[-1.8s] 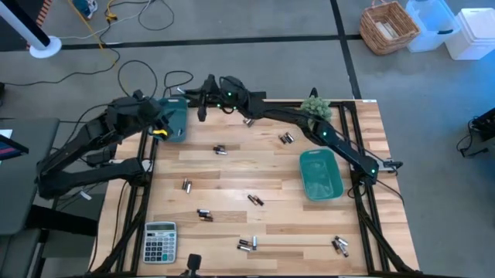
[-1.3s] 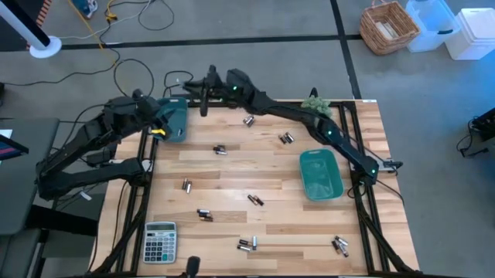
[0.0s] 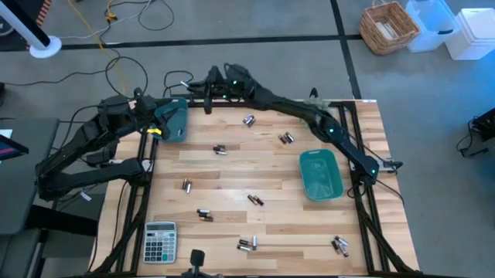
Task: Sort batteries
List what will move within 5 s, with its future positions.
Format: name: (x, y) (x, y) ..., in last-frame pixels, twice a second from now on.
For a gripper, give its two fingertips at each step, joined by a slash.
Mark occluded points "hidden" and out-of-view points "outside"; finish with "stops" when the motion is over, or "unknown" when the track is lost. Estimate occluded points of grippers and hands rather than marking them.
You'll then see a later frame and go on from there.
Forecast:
silver battery: (185, 83) (180, 108) (179, 117) (181, 118) (183, 116) (183, 119) (183, 121) hidden hidden (202, 137) (202, 137)
robot's right gripper: (188, 89)/(189, 87) (184, 112)/(184, 110) (181, 119)/(182, 118) (184, 119)/(185, 118) (186, 121)/(187, 119) (185, 123)/(186, 121) (184, 124)/(185, 122) (184, 127)/(186, 120) (188, 132)/(189, 125) (199, 134)/(200, 127) (202, 136)/(204, 130)

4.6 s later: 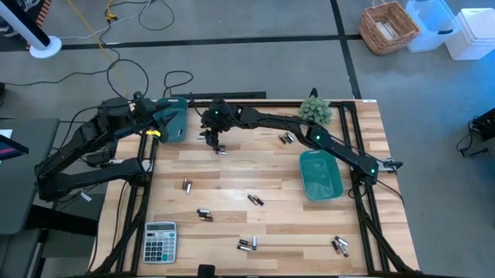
robot's left gripper: (173, 104)/(178, 112) (176, 105)/(181, 112) (178, 106)/(183, 114) (198, 121)/(201, 129) (203, 121)/(206, 128) (204, 119)/(207, 126) (205, 122)/(208, 129) (205, 130)/(206, 137) (201, 133)/(203, 140) (202, 137)/(203, 143) (203, 138)/(203, 140)
robot's right gripper: (200, 134)/(201, 127) (202, 138)/(204, 131) (215, 126)/(216, 119) (227, 94)/(229, 86) (235, 66)/(237, 60) (235, 69)/(237, 64) (263, 88)/(265, 84) (288, 109)/(290, 106) (287, 119)/(289, 116) stops

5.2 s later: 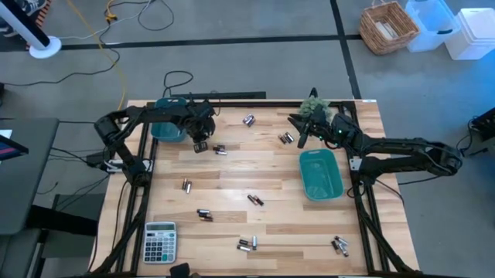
robot's left gripper: (203, 137)/(203, 138) (202, 130)/(202, 131) (180, 112)/(182, 114) (169, 113)/(173, 116) (182, 117)/(187, 122) (200, 131)/(203, 137) (195, 159)/(196, 166) (189, 179)/(189, 189) (198, 176)/(200, 187) (205, 173)/(206, 185) (190, 182)/(191, 193)
robot's right gripper: (287, 118)/(289, 114) (287, 118)/(289, 114) (287, 118)/(289, 114) (287, 118)/(289, 114) (287, 117)/(289, 114) (287, 119)/(288, 116) (283, 128)/(286, 121) (278, 135)/(282, 127) (259, 155)/(261, 144) (240, 172)/(240, 161) (231, 174)/(232, 163)

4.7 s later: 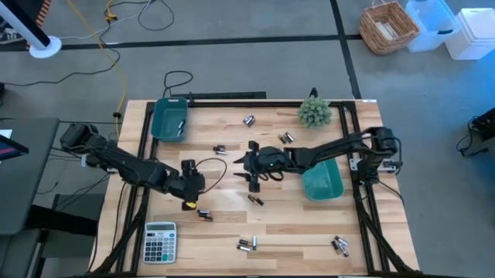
robot's left gripper: (203, 179)/(204, 191) (189, 182)/(191, 193) (186, 182)/(191, 191) (185, 181)/(190, 190) (178, 175)/(185, 183) (176, 174)/(183, 182) (176, 173)/(183, 181) (178, 175)/(185, 182) stops

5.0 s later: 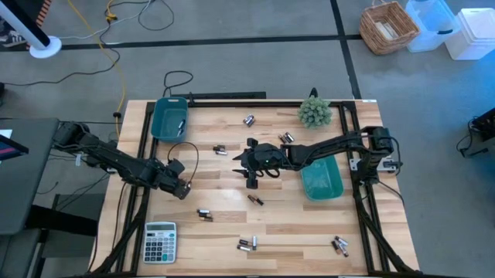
black and copper battery: hidden hidden hidden hidden (224, 162) (260, 156) (292, 163) (306, 167) (313, 168) (322, 171) (326, 173)
robot's left gripper: (179, 177)/(185, 183) (177, 178)/(182, 184) (179, 181)/(181, 183) (191, 174)/(192, 176) (223, 162)/(224, 164) (260, 156)/(260, 157) (293, 163)/(294, 165) (312, 168)/(312, 170) (312, 166)/(312, 169) stops
robot's right gripper: (232, 170)/(233, 160) (232, 170)/(233, 160) (232, 170)/(233, 160) (236, 163)/(237, 152) (265, 143)/(269, 132) (288, 138)/(292, 125) (311, 131)/(316, 118) (321, 129)/(325, 116) (320, 129)/(325, 116) (320, 130)/(324, 117) (317, 131)/(321, 118)

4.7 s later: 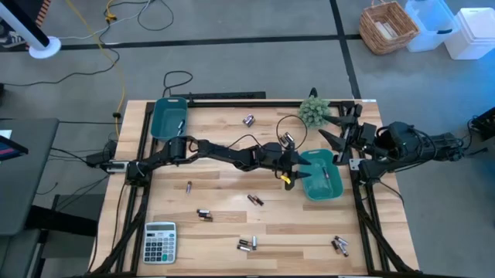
black and copper battery: (258, 201) (258, 201) (258, 201) (258, 201) (258, 201) (258, 201) (258, 201) (258, 199) (256, 193) (263, 181) (286, 165)
black and copper battery: (252, 200) (252, 200) (252, 200) (252, 200) (252, 200) (252, 200) (252, 200) (249, 204) (246, 208) (243, 211) (242, 212)
robot's left gripper: (311, 165)/(311, 175) (302, 161)/(302, 166) (253, 147)/(254, 150) (217, 142)/(217, 146) (199, 140)/(200, 143) stops
robot's right gripper: (319, 130)/(323, 117) (316, 132)/(319, 119) (287, 147)/(290, 135) (260, 176)/(262, 164) (257, 199)/(259, 188) (259, 206)/(262, 196) (259, 206)/(262, 197) (261, 203)/(262, 200) (260, 199)/(261, 196) (259, 186)/(260, 183) (295, 165)/(296, 162)

